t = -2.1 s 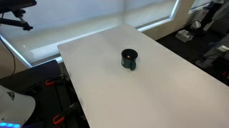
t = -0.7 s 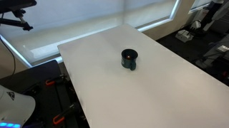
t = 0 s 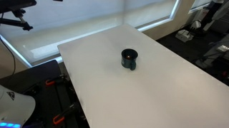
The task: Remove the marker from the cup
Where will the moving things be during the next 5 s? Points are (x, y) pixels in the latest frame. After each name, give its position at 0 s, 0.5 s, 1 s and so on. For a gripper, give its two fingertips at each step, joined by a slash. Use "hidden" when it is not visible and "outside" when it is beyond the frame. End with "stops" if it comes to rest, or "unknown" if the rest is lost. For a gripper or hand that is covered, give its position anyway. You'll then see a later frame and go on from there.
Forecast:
gripper: (59, 1)/outside (62, 7)/(62, 1) (76, 26)/(72, 13) (78, 26)/(73, 13) (115, 24)/(95, 13) (120, 23)/(98, 13) (137, 22)/(108, 13) (144, 22)/(112, 13) (150, 24)/(117, 16) (159, 27)/(126, 19) (157, 32)/(125, 23)

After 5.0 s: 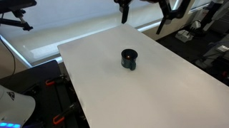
gripper: (157, 32)/(125, 23) (155, 44)/(130, 34) (157, 45)/(132, 34) (154, 39)/(131, 31) (150, 38)/(130, 31) (151, 39)/(131, 32) (153, 37)/(135, 30) (145, 41)/(130, 34) (144, 43)/(129, 36) (141, 49)/(127, 42) (139, 52)/(126, 45)

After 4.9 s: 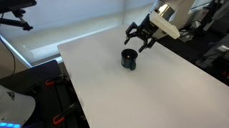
gripper: (139, 51)/(126, 45) (139, 52)/(126, 45) (138, 55)/(125, 48) (138, 56)/(125, 49) (138, 57)/(125, 50) (137, 57)/(125, 50) (137, 57)/(124, 51) (137, 58)/(124, 52) (136, 54)/(124, 50) stops

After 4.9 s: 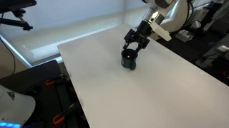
gripper: (135, 53)/(125, 50) (134, 56)/(124, 52) (134, 56)/(124, 52) (133, 57)/(124, 53) (131, 57)/(124, 55) (128, 58)/(127, 57) (129, 59)/(126, 58) (133, 58)/(125, 55) (135, 57)/(125, 53) stops

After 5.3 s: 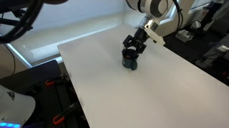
red marker: (128, 59) hidden (126, 56) (125, 56) (125, 56) (130, 54) (136, 53) (141, 52) (142, 62) (136, 72) (132, 76)
dark green mug: (130, 59) (130, 59) (127, 58) stops
gripper: (133, 57)/(124, 53) (131, 58)/(124, 55) (130, 57)/(126, 56) (129, 57)/(128, 56) (129, 57)/(128, 56) (136, 54)/(134, 54) (143, 50)/(141, 49) (147, 51)/(145, 51) (148, 61)/(146, 60) (141, 74)/(139, 73) (136, 81)/(130, 79)

